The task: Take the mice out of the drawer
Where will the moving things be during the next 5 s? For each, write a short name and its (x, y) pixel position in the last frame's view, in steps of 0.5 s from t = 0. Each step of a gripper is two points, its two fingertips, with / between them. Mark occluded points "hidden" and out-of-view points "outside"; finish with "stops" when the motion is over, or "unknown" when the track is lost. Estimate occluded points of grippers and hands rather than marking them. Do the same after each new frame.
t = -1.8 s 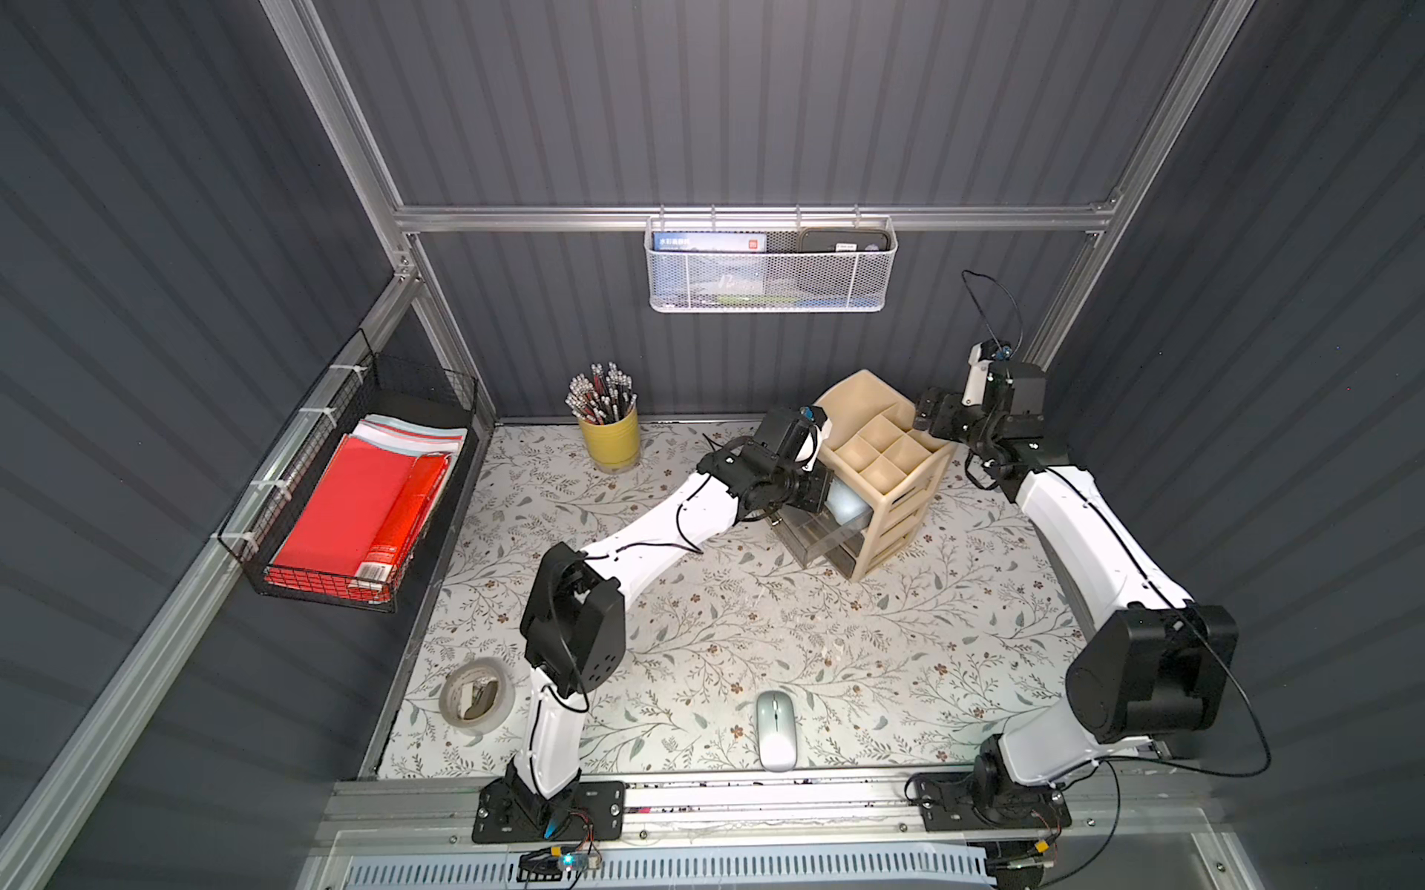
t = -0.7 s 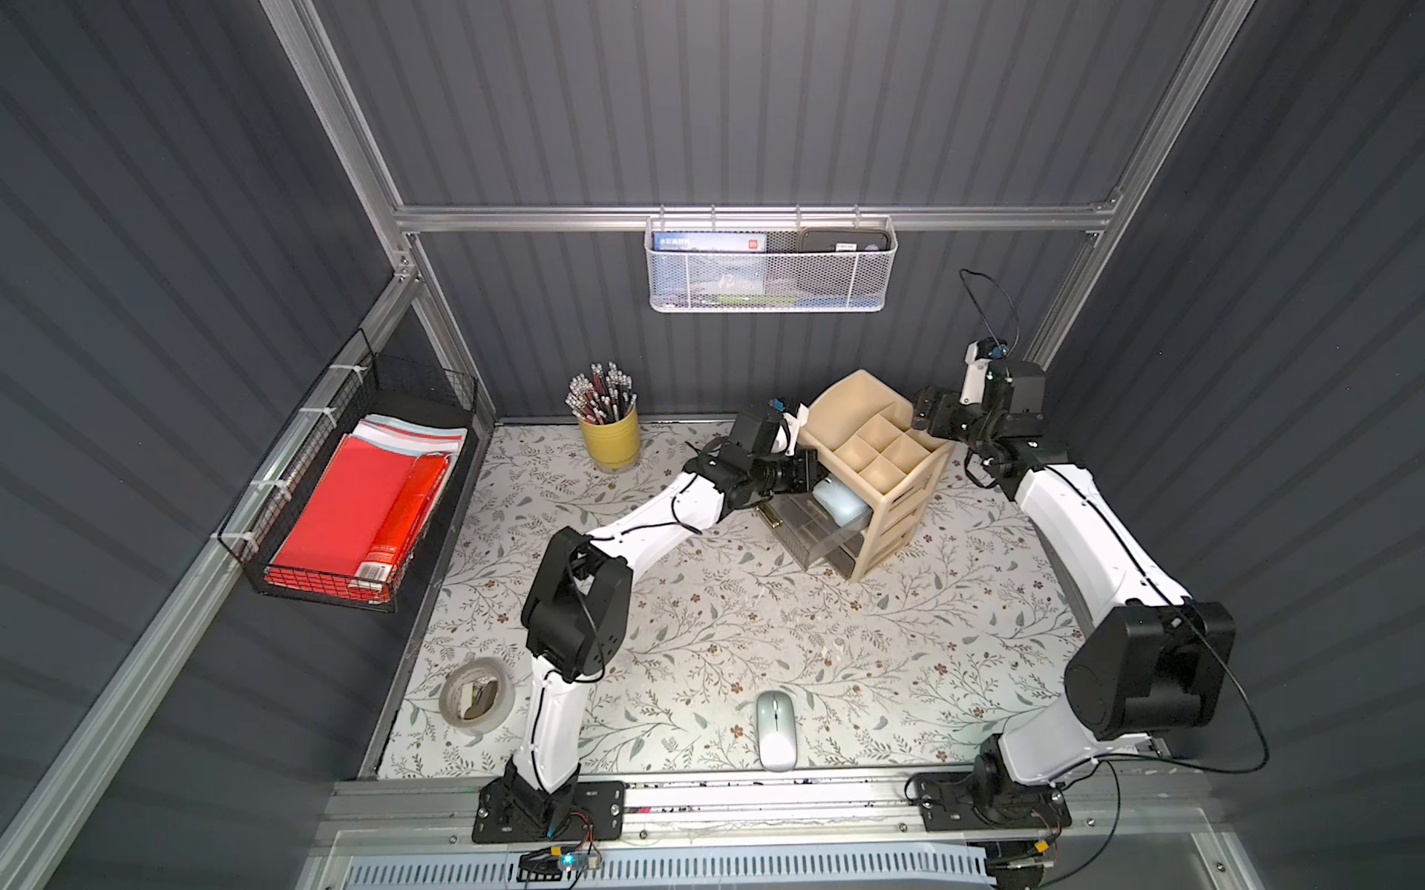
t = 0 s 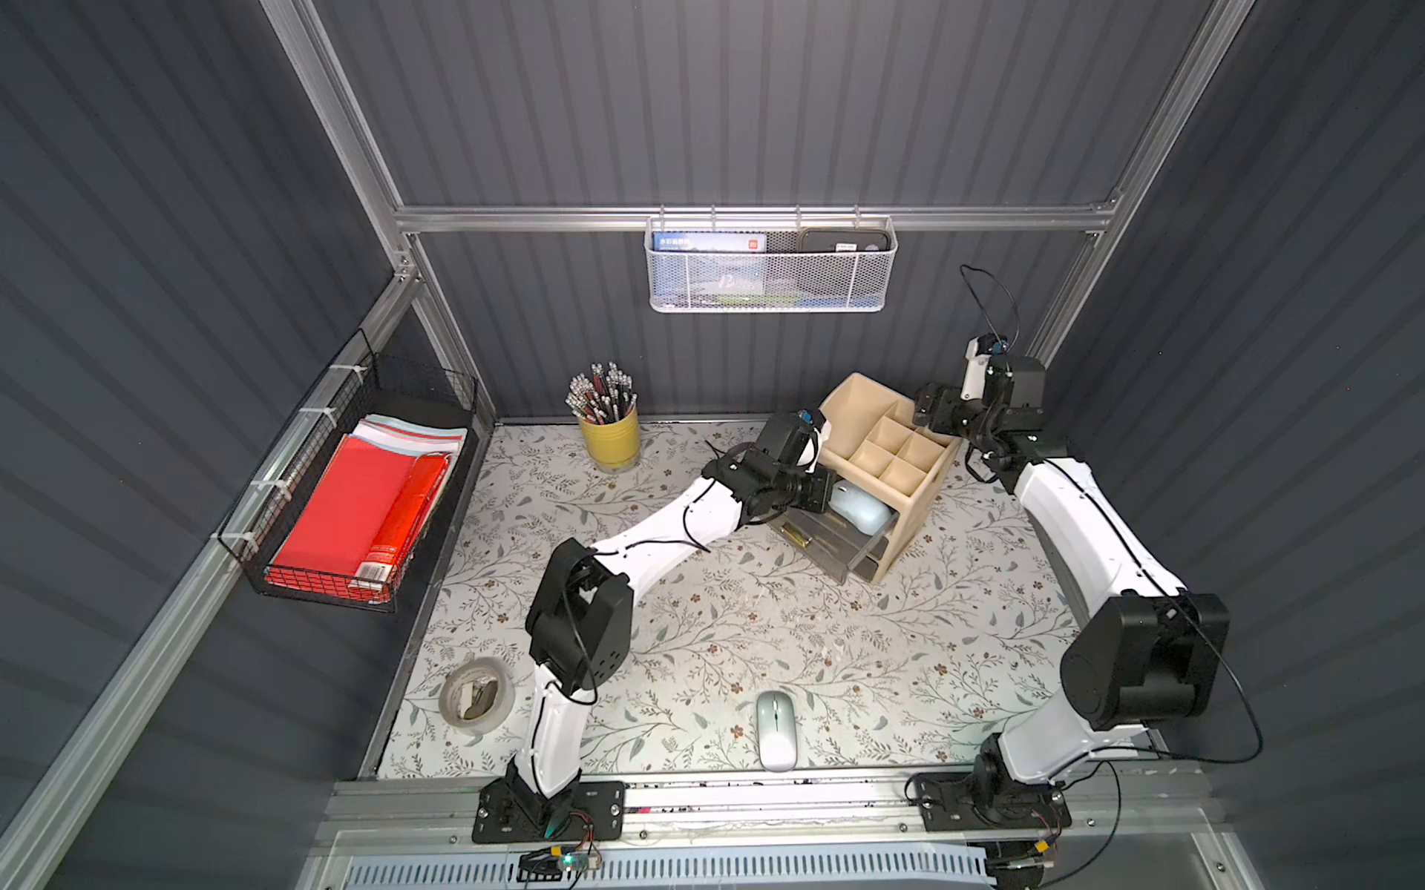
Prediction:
beige desk organizer: (884, 476) (880, 478) (875, 474) (871, 469) (866, 465) (859, 461) stops
translucent grey drawer: (835, 530) (837, 534) (830, 527) (824, 521) (811, 510) stops
light blue computer mouse: (859, 507) (862, 512) (854, 506) (846, 501) (834, 492) stops
left gripper: (826, 510)/(835, 478) (824, 523)/(833, 489) (825, 505)/(826, 473) (826, 487)/(819, 456) (819, 476)/(814, 446) (821, 487)/(823, 458) (829, 521)/(843, 492) (826, 506)/(834, 473) (817, 491)/(818, 457) (808, 483)/(805, 451) (816, 491)/(820, 459)
right gripper: (922, 392)/(915, 423) (917, 392)/(913, 423) (912, 399)/(908, 431) (906, 407)/(904, 438) (899, 409)/(898, 440) (891, 406)/(892, 438) (884, 400)/(886, 432) stops

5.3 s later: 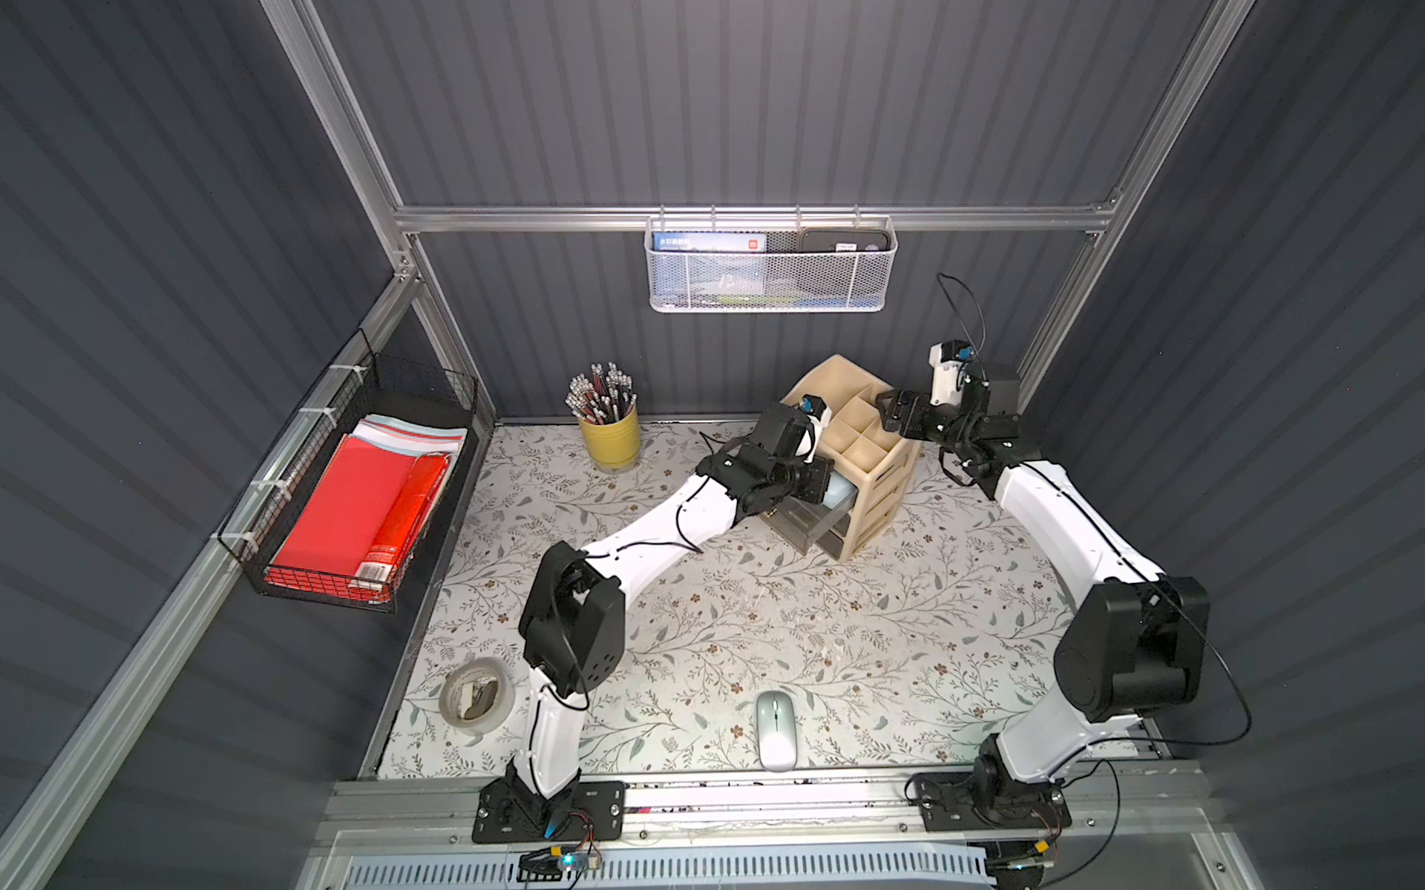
beige desk organizer: (848, 454) (837, 454) (842, 454) (848, 450) (843, 455) (833, 476) (819, 505) stops
translucent grey drawer: (806, 505) (799, 507) (795, 500) (792, 494) (806, 506) (778, 510) (733, 514) (739, 521) (740, 520) (745, 516) (749, 506)
light blue computer mouse: (830, 485) (823, 487) (808, 480) (812, 478) (826, 499) (800, 517) (755, 534) (759, 541) (759, 540) (761, 535) (764, 522)
left gripper: (822, 501)/(833, 469) (809, 513)/(820, 480) (793, 473)/(798, 442) (800, 469)/(805, 438) (806, 501)/(816, 470) (762, 486)/(766, 453) (692, 447)/(686, 412) (676, 512)/(665, 483) (695, 534)/(686, 503) (722, 560)/(714, 530) (724, 530)/(716, 501)
right gripper: (880, 396)/(882, 427) (873, 394)/(877, 425) (873, 394)/(878, 425) (877, 394)/(882, 425) (877, 394)/(882, 426) (869, 414)/(871, 449) (857, 445)/(855, 483) (835, 412)/(841, 448) (780, 446)/(804, 477) (762, 477)/(789, 503) (756, 507)/(783, 525)

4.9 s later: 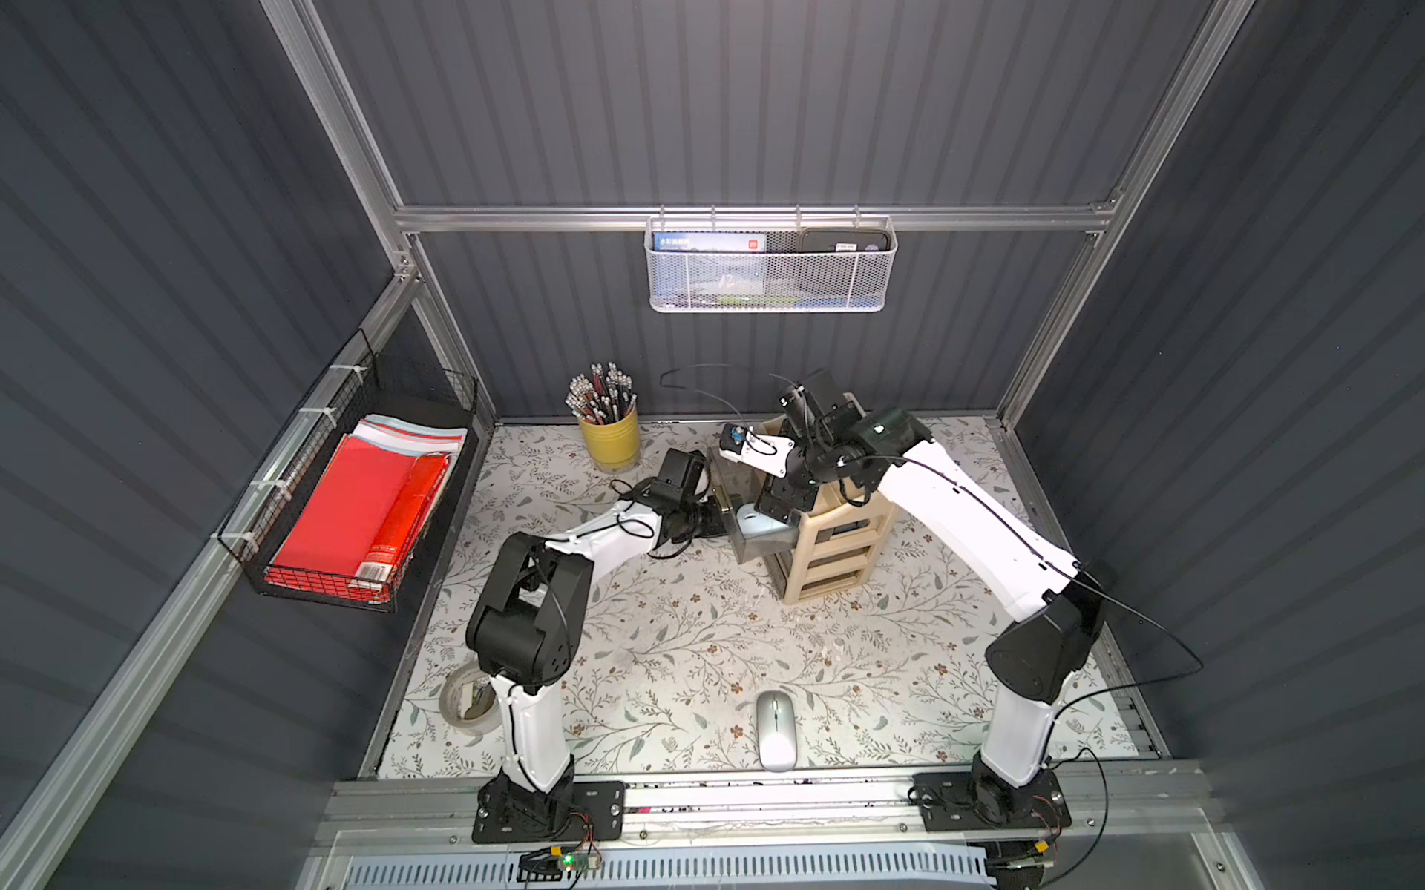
translucent grey drawer: (750, 507) (744, 503) (742, 500) (717, 498) (717, 498) (717, 498) (722, 493) (724, 492) (724, 492) (725, 492) (737, 497)
light blue computer mouse: (766, 523) (757, 521) (751, 519) (724, 521) (724, 521) (724, 520) (727, 516) (728, 514) (728, 514) (730, 515) (744, 519)
left gripper: (726, 532)/(719, 503) (714, 525)/(706, 496) (707, 517)/(701, 488) (665, 463)/(659, 432) (655, 414)/(667, 376) (717, 471)/(742, 444) (725, 463)/(747, 428) (675, 449)/(678, 409) (640, 471)/(629, 439) (649, 501)/(638, 474) (657, 502)/(645, 476)
right gripper: (757, 505)/(784, 523) (749, 514)/(778, 532) (733, 474)/(761, 495) (837, 411)/(854, 449) (860, 434)/(876, 469) (870, 434)/(888, 470) (869, 436)/(887, 471) (868, 436)/(886, 472) (803, 417)/(832, 456) (699, 446)/(727, 472) (712, 485)/(738, 510)

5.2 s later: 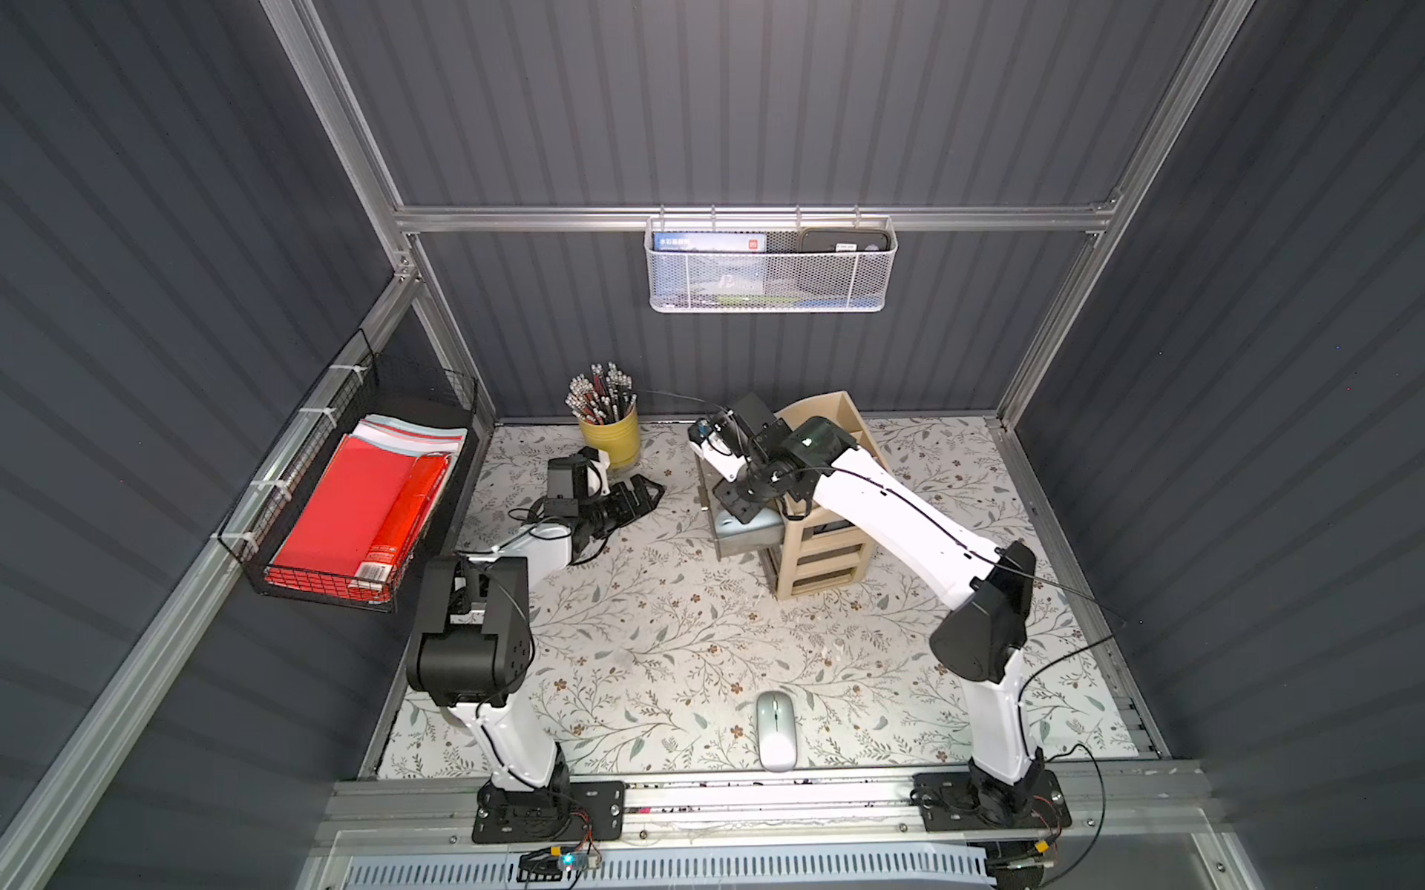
beige desk organizer: (819, 494) (867, 481) (886, 474) (886, 474) (886, 474) (867, 474) (816, 480) (790, 487) stops
translucent grey drawer: (741, 498) (805, 511) (833, 512) (833, 512) (842, 519) (852, 528) stops
light blue computer mouse: (748, 521) (827, 531) (859, 529) (859, 527) (868, 528) (877, 527) (867, 522) stops
left gripper: (659, 503)/(648, 476) (686, 494)/(677, 465) (731, 452)/(731, 421) (770, 429)/(782, 399) (789, 449)/(800, 419) (791, 483)/(797, 451) (761, 529)/(764, 494) (746, 556)/(753, 518) stops
right gripper: (717, 498)/(741, 523) (808, 493)/(830, 520) (866, 485)/(880, 521) (957, 481)/(954, 519) (990, 476)/(976, 508) (944, 453)/(936, 486) (920, 390)/(917, 425) (900, 367)/(900, 404) (847, 468)/(859, 504) (838, 509)/(854, 541) (839, 507)/(856, 536)

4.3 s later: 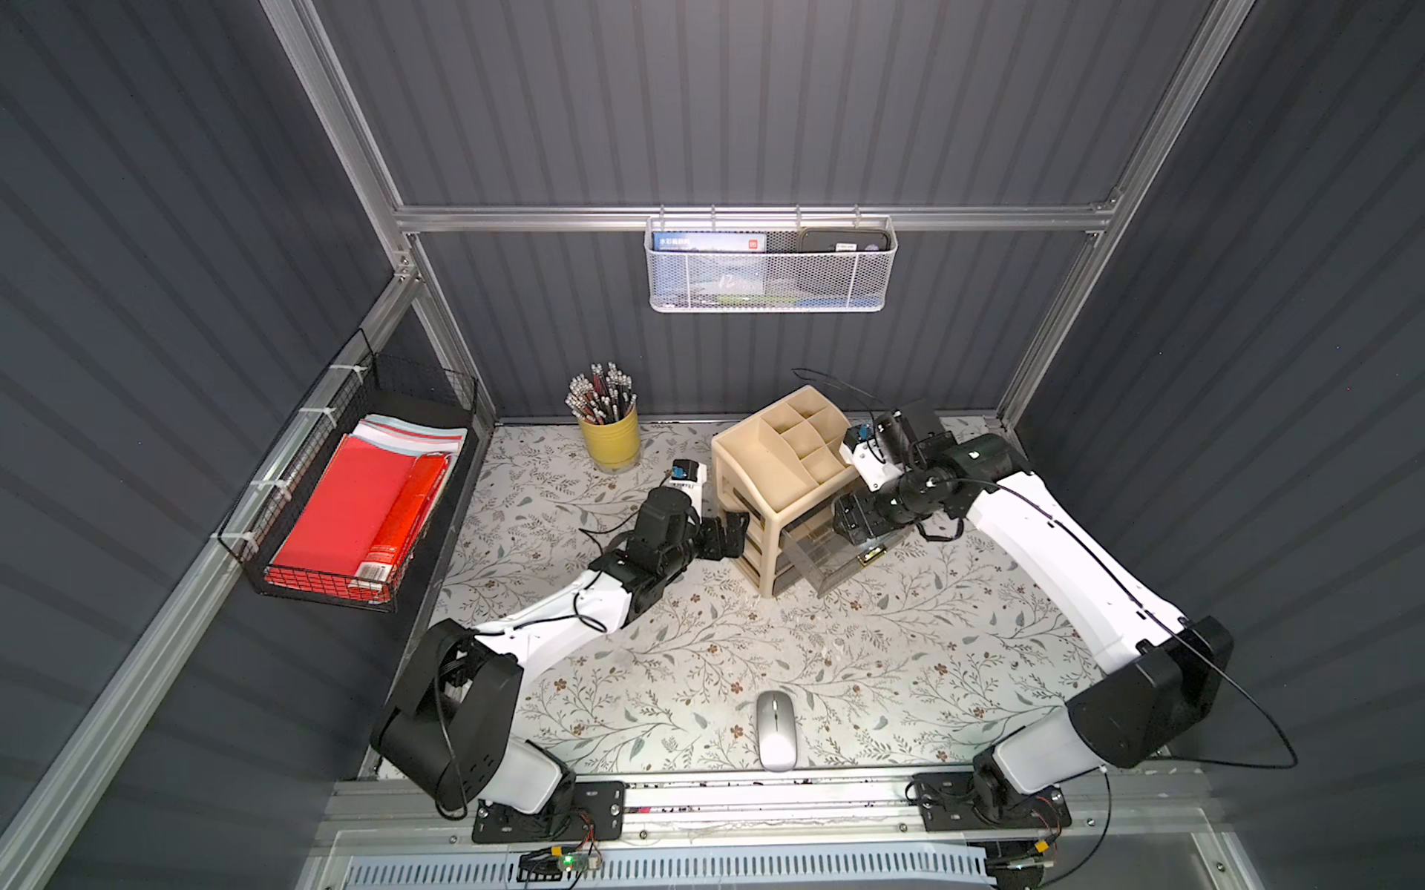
light blue computer mouse: (859, 521) (862, 522) (866, 523) (866, 489) (823, 651) (810, 748) (826, 732) stops
right gripper: (837, 510)/(853, 543) (838, 508)/(855, 538) (839, 505)/(857, 533) (846, 478)/(866, 516) (803, 633)/(819, 675) (789, 723)/(799, 768) (802, 710)/(810, 751) (804, 685)/(802, 738) (879, 621)/(866, 688) (902, 545)/(915, 574) (873, 518)/(871, 550)

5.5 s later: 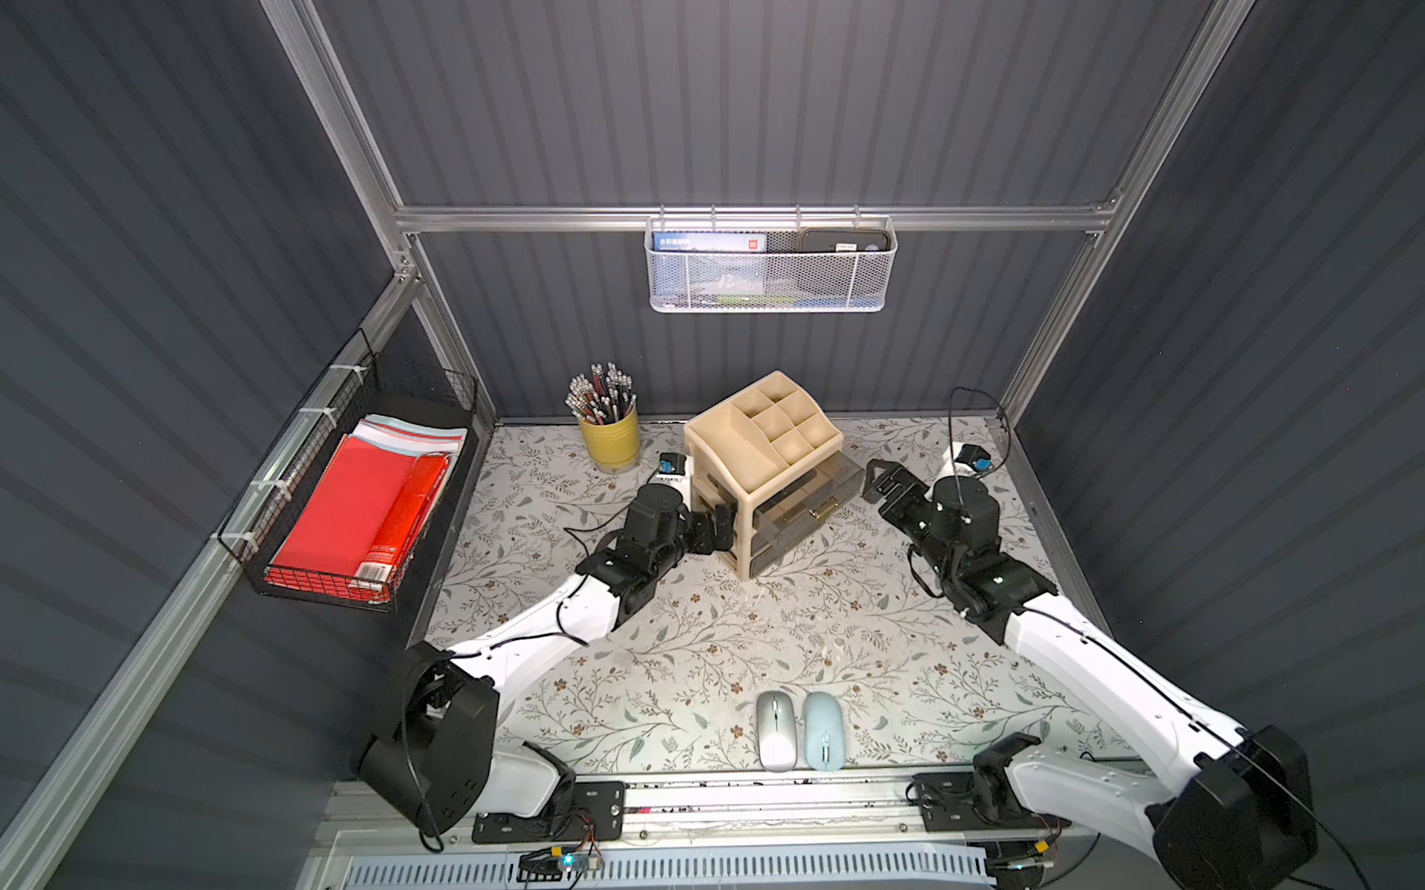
beige desk organizer: (762, 472) (762, 472) (761, 471) (765, 479) (780, 502) (781, 505) (781, 507) (800, 513) stops
translucent grey drawer: (797, 501) (797, 501) (790, 503) (766, 515) (744, 528) (741, 530) (745, 528) (750, 524) (750, 523) (752, 523) (764, 523)
left gripper: (730, 550)/(733, 507) (705, 527)/(696, 490) (686, 497)/(673, 467) (696, 474)/(684, 446) (707, 446)/(695, 420) (658, 495)/(643, 460) (704, 534)/(696, 492) (732, 526)/(726, 484) (705, 521)/(695, 481) (712, 537)/(702, 497) (731, 542)/(724, 502)
right gripper: (873, 463)/(864, 494) (902, 386)/(893, 413) (860, 414)/(850, 438) (856, 478)/(852, 511) (881, 539)/(890, 582) (926, 491)/(914, 524) (879, 471)/(871, 506) (880, 497)/(873, 534) (885, 432)/(882, 468) (865, 421)/(866, 458) (848, 430)/(851, 469)

